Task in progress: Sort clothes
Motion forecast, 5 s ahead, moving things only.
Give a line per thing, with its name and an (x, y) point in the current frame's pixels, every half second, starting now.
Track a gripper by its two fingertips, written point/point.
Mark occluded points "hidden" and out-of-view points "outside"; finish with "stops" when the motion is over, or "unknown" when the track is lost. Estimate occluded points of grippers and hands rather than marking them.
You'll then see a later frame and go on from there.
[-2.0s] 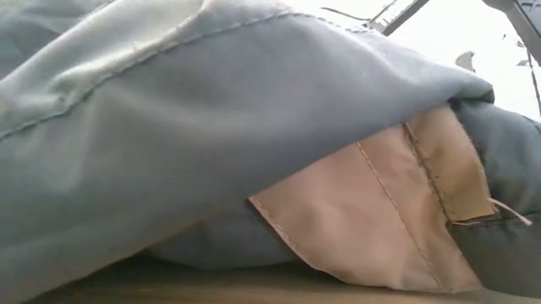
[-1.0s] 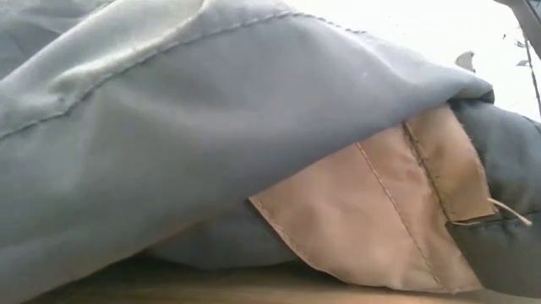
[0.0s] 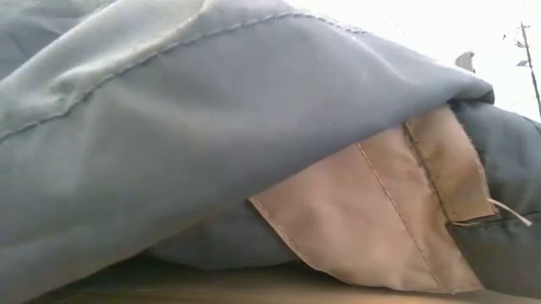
tan and dark green jacket: (249, 152) (247, 151) (245, 150) (242, 150) (238, 152) (257, 149) (269, 151) stops

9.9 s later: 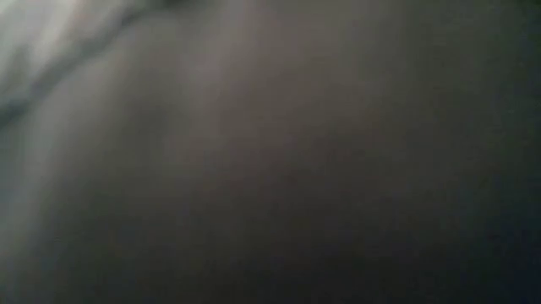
tan and dark green jacket: (270, 152) (270, 152) (270, 152) (270, 152) (270, 152) (275, 147) (279, 142) (269, 123) (259, 104) (249, 84) (249, 96)

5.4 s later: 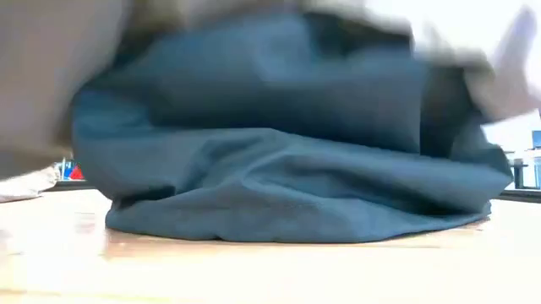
tan and dark green jacket: (249, 106) (251, 118) (250, 126) (254, 124) (254, 125) (254, 126) (254, 127) (254, 128) (257, 129) (265, 125) (270, 122)
right gripper: outside outside (407, 132)/(419, 137) (401, 76)/(424, 83) (401, 79)/(433, 85) (390, 110)/(427, 115) (392, 112)/(423, 119) (413, 117)/(436, 122) (435, 95)/(446, 99) outside outside

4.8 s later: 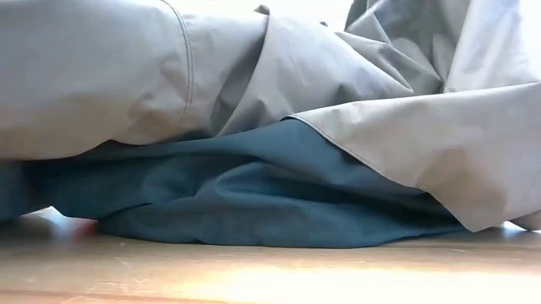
tan and dark green jacket: (270, 122) (269, 124) (261, 133) (252, 144) (252, 144) (252, 144) (252, 144) (255, 142) (261, 137) (268, 132) (266, 129)
right gripper: outside outside (305, 130)/(314, 134) (301, 161)/(310, 165) stops

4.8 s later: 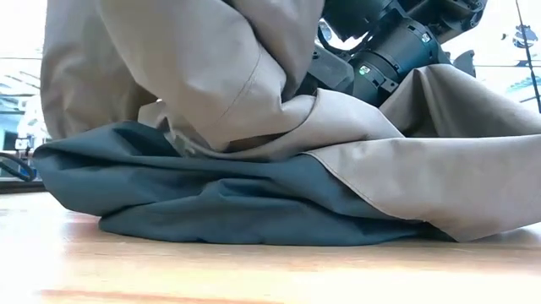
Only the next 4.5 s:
tan and dark green jacket: (272, 129) (258, 129) (258, 125) (264, 123) (273, 122) (283, 121) (294, 122) stops
right gripper: (304, 164)/(313, 168) (300, 161)/(309, 165) (309, 93)/(334, 101) (363, 30)/(376, 34) outside outside outside (456, 97)/(473, 106) (503, 144)/(533, 148) (499, 173)/(533, 177)

